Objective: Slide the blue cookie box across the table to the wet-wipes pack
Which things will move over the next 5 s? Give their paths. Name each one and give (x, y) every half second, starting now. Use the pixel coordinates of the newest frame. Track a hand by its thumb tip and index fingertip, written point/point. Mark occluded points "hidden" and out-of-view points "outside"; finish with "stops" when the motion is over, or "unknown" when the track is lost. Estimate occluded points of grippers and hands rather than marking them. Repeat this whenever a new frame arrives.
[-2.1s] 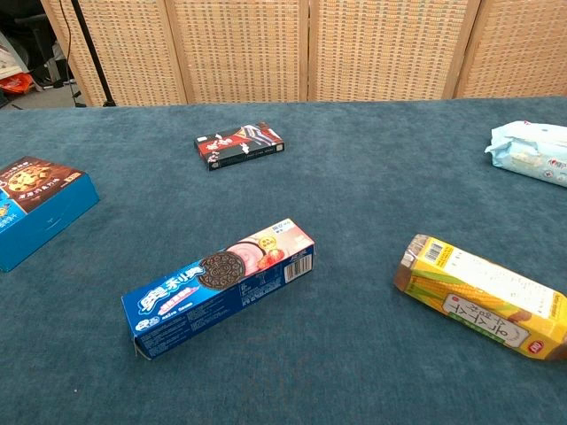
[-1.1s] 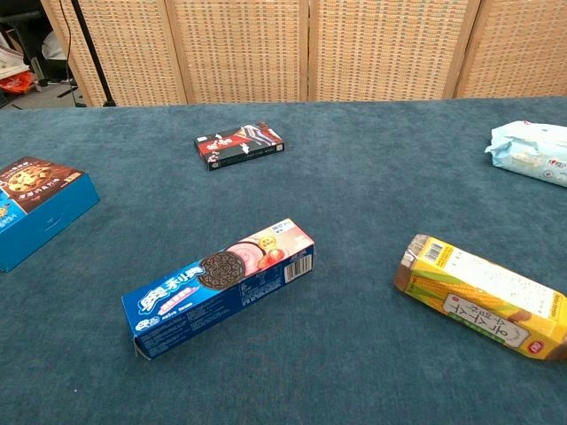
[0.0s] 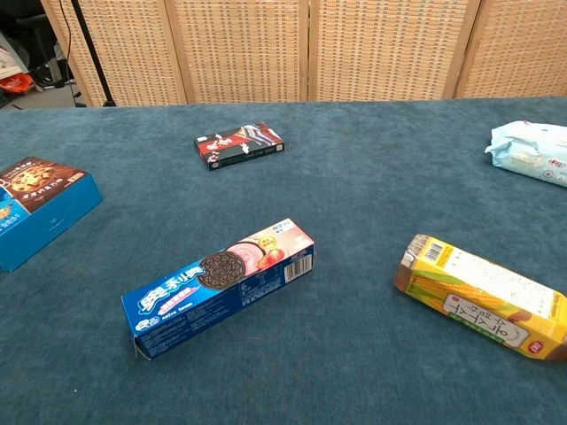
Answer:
blue chocolate-chip cookie box: (16, 212) (53, 213) (102, 215) (143, 219) (161, 221) (161, 221) (161, 221) (164, 220) (184, 215) (205, 212) (212, 211)
left robot hand: outside (8, 157)/(22, 140) (52, 153)/(80, 138) (108, 141)/(131, 130) (130, 131)/(144, 106) (65, 171)/(97, 90) (41, 219)/(97, 117) (68, 239)/(133, 147) (113, 217)/(173, 134) (135, 206)/(190, 125) (126, 206)/(185, 126)

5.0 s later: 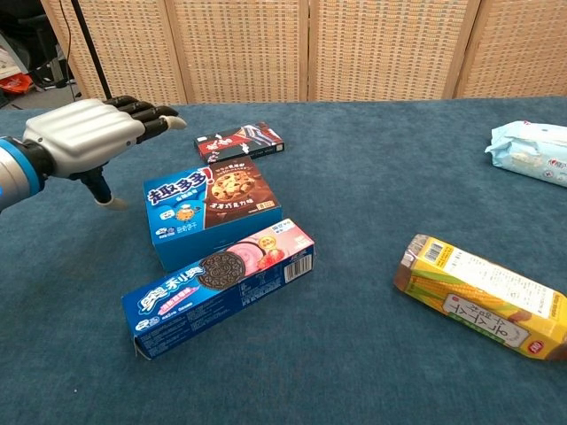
blue chocolate-chip cookie box: (212, 211) (216, 209) (237, 200) (262, 188) (284, 180) (289, 179) stops
left robot hand: (126, 206)/(185, 126) (140, 229)/(209, 149) (181, 216)/(241, 135) (210, 202)/(268, 122) (238, 189)/(291, 104) (193, 158)/(243, 62) outside outside outside outside outside
right robot hand: outside outside outside outside outside outside outside outside (376, 15)/(314, 52) (230, 72)/(203, 111) (213, 130)/(196, 160)

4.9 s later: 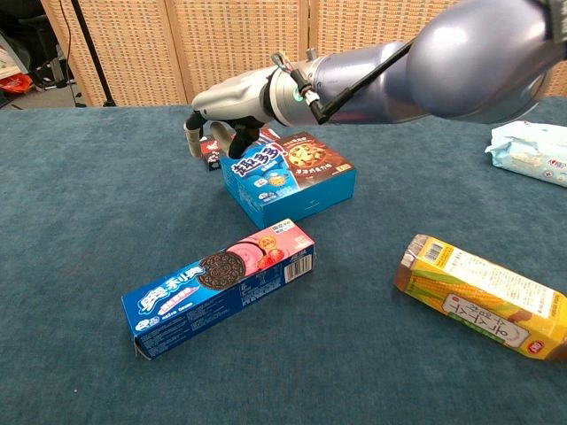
blue chocolate-chip cookie box: (289, 179) (289, 179) (294, 179) (367, 195) (371, 196) (371, 196) (371, 196) (376, 195) (404, 194) (440, 197) (479, 204)
right robot hand: (214, 125)/(197, 156) (209, 149)/(194, 177) (238, 143)/(225, 168) (276, 139)/(278, 173) (307, 121)/(306, 159) (291, 139)/(289, 177) (294, 200)/(289, 228) (307, 178)/(306, 200) (344, 173)/(342, 189) (376, 165)/(374, 182) (412, 163)/(410, 181)

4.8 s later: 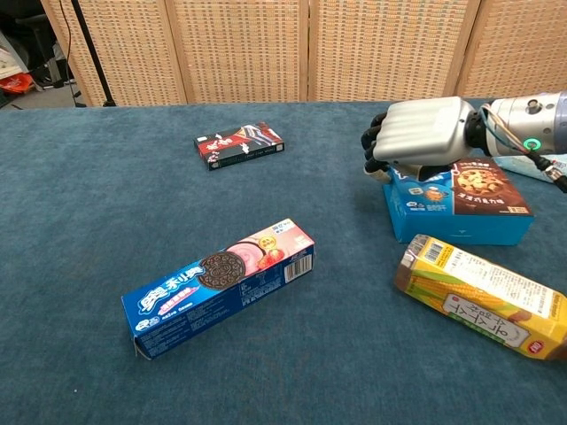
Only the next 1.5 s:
blue chocolate-chip cookie box: (456, 200) (513, 210) (522, 212) (529, 214)
right robot hand: (391, 164)/(389, 182) (445, 162)/(442, 181) (461, 100)/(442, 131) (473, 50)/(441, 91)

